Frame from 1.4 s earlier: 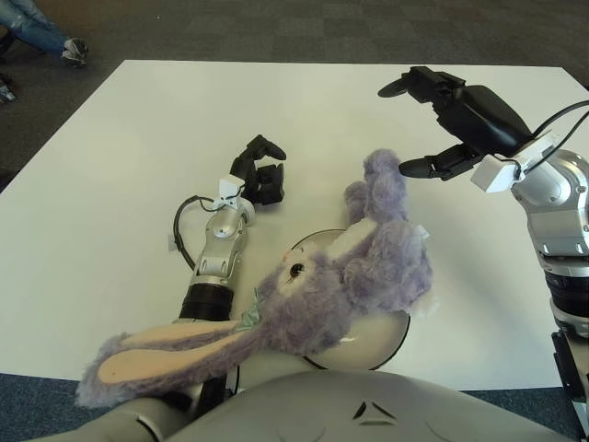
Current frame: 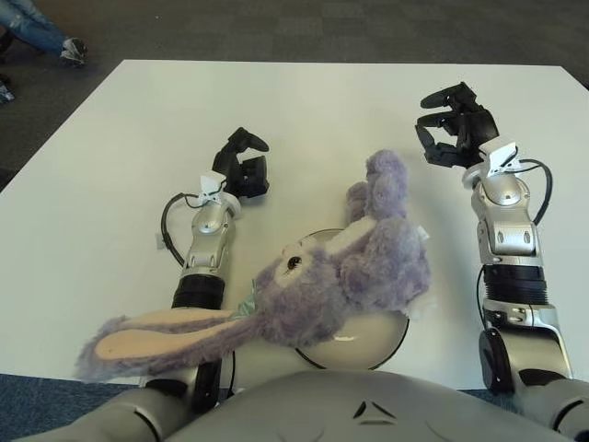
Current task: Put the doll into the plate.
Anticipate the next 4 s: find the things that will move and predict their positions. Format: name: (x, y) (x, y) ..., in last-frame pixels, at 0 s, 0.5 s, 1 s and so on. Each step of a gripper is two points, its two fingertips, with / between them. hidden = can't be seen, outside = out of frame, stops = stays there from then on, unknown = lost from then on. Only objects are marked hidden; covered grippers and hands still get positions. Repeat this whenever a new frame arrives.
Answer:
right gripper: (416, 126)/(421, 105) (422, 124)/(418, 120) (419, 135)/(413, 132) (411, 146)/(408, 142) (408, 153)/(405, 151) (406, 155)/(405, 153) (403, 157)/(406, 155) stops

